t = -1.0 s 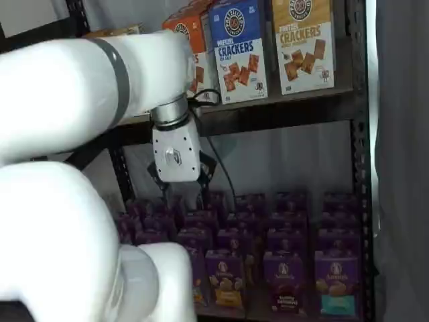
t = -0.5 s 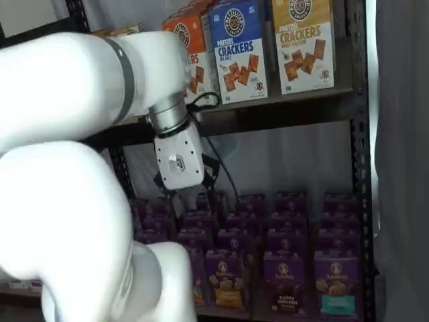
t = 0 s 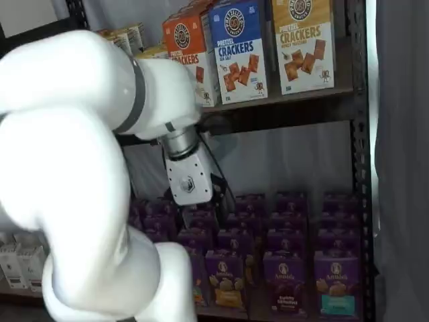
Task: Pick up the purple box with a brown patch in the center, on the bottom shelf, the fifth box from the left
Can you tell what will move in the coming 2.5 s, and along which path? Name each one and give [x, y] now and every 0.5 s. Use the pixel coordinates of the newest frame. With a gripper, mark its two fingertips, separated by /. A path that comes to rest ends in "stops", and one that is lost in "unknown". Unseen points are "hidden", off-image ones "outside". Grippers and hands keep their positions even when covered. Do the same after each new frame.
gripper: [189, 222]/[219, 218] [199, 236]/[228, 233] [211, 247]/[238, 245] [222, 255]/[249, 254] [232, 255]/[258, 253] [246, 254]/[272, 253]

